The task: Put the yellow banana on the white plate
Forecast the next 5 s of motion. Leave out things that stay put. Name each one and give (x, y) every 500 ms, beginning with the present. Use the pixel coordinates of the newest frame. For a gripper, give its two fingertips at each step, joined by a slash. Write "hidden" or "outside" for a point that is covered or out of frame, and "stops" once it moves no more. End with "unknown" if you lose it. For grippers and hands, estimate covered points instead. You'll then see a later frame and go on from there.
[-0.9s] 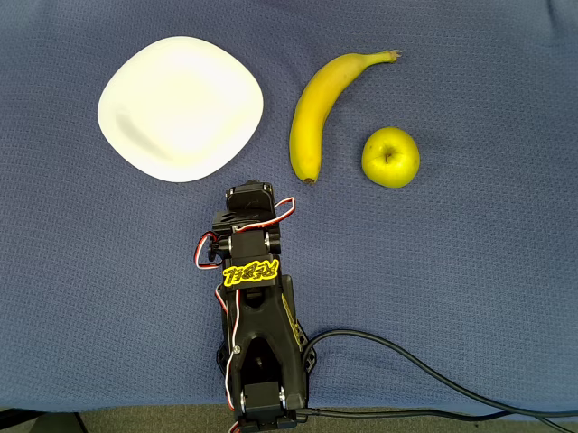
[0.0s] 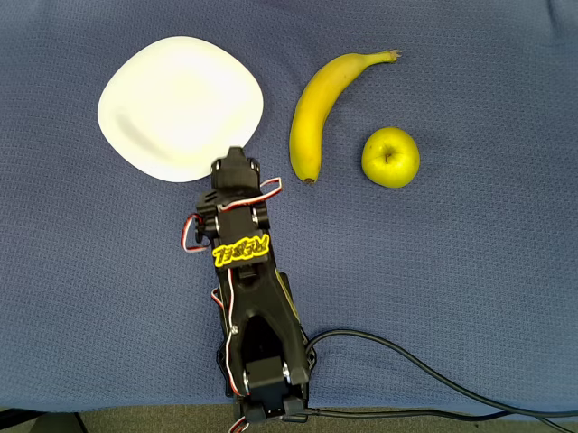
black robot gripper: (235, 152)/(237, 147) (244, 115)/(248, 110) (269, 107)/(298, 106) (281, 103)/(330, 106) (287, 104)/(346, 112) (291, 103)/(355, 114) (281, 102)/(346, 107) (293, 108)/(357, 120) (295, 109)/(347, 122) (296, 111)/(336, 124) (298, 112)/(330, 125)

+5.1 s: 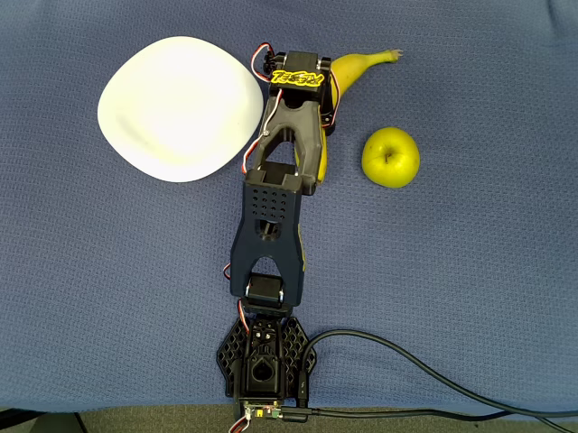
yellow banana: (325, 105) (321, 92) (279, 78) (215, 83) (190, 90) (193, 99) (195, 108) stops
black robot gripper: (299, 112)/(331, 125) (294, 100)/(327, 113) (258, 94)/(293, 101) (200, 100)/(235, 100) (176, 105)/(212, 101) (174, 108)/(212, 103) (172, 110)/(215, 106) (169, 102)/(202, 96) (193, 95)/(214, 88) (234, 121)/(242, 117) (257, 159)/(262, 154)

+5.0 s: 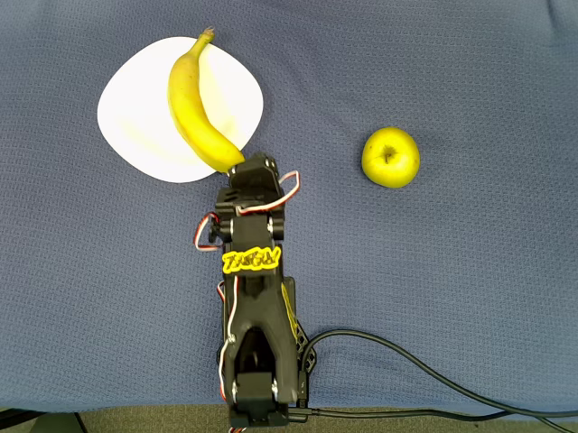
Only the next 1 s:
black robot gripper: (257, 159)/(262, 154) (260, 180)/(263, 176) (263, 180)/(266, 177)

